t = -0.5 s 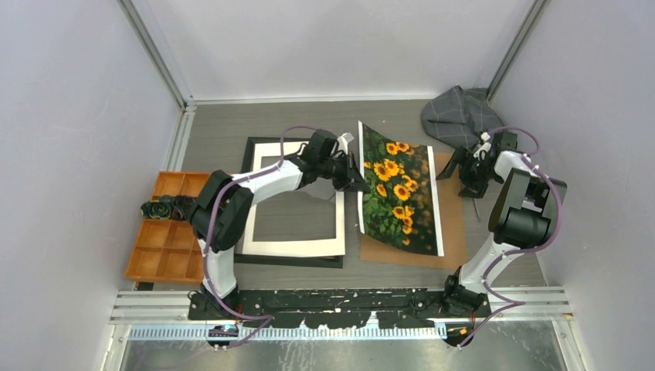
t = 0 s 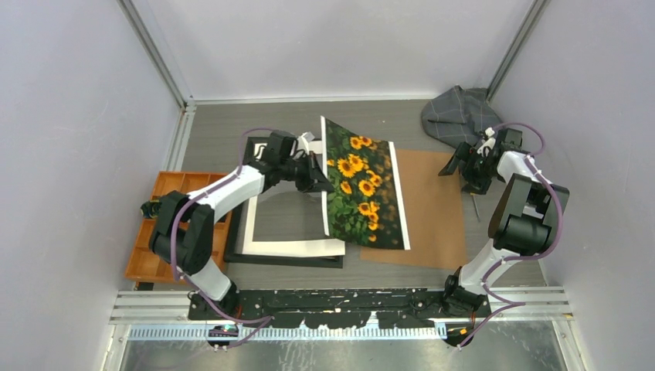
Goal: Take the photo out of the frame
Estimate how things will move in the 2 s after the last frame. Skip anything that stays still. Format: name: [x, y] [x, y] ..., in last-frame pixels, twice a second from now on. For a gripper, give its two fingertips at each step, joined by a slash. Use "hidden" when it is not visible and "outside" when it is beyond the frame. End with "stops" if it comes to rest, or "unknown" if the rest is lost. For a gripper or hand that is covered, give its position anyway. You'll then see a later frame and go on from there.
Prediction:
sunflower photo: [363, 187] [357, 194] [351, 201] stops
robot's left gripper: [334, 190]/[334, 189] [319, 198]/[319, 198] [301, 200]/[315, 197] [245, 180]/[270, 182] [242, 181]/[266, 195]
robot's right gripper: [441, 175]/[462, 189] [440, 174]/[461, 188] [440, 173]/[461, 188] [452, 158]/[477, 170] [441, 172]/[472, 164]

